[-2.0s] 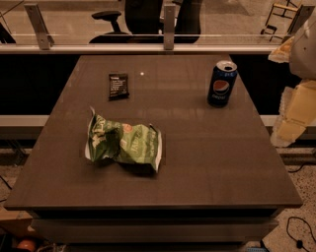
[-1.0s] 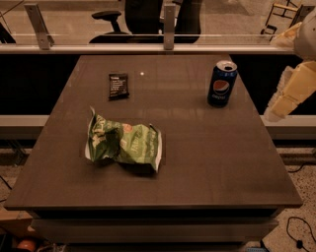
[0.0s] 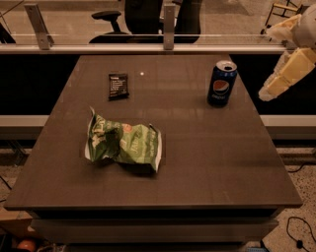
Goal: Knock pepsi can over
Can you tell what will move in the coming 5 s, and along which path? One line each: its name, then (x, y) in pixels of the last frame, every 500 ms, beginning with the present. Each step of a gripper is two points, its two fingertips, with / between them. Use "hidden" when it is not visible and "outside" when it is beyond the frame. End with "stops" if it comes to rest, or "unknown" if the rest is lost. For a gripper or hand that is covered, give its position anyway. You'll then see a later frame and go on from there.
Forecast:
robot gripper with yellow padded fingers: (263, 96)/(268, 32) (255, 95)/(260, 38) (246, 94)/(253, 44) (239, 93)/(245, 47) (233, 92)/(238, 50) (228, 91)/(233, 52) (229, 92)/(231, 54) (231, 94)/(227, 58) (229, 95)/(222, 59) (220, 93)/(213, 59) (209, 89)/(205, 61)

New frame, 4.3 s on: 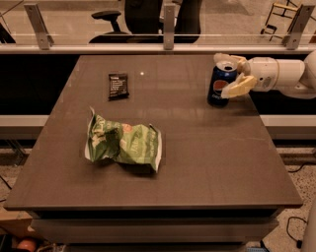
blue Pepsi can: (222, 84) (220, 84) (222, 83) (224, 81) (227, 79) (233, 72) (235, 65) (234, 59) (230, 60) (224, 63) (218, 69)
robot gripper with yellow padded fingers: (223, 94)/(216, 59) (213, 90)/(208, 60) (211, 86)/(207, 60) (212, 83)/(210, 60) (214, 79)/(212, 60) (217, 74)/(215, 55) (217, 69)/(214, 49) (215, 65)/(212, 45) (211, 67)/(207, 47) (205, 73)/(201, 52) (199, 80)/(196, 59)

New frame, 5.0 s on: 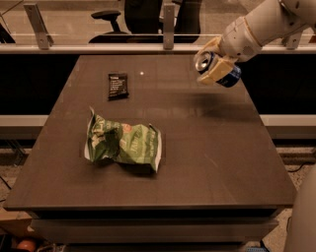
blue Pepsi can: (218, 69) (216, 74) (214, 79) (212, 81) (211, 83) (211, 84) (210, 86) (209, 87) hidden hidden hidden
robot gripper with yellow padded fingers: (199, 80)/(196, 59) (197, 86)/(194, 65) (195, 92)/(193, 70) (194, 94)/(192, 73) (193, 96)/(192, 75) (193, 98)/(191, 77) (193, 99)/(191, 79) (193, 101)/(191, 79) (194, 109)/(192, 69) (197, 113)/(194, 57) (202, 106)/(198, 48)

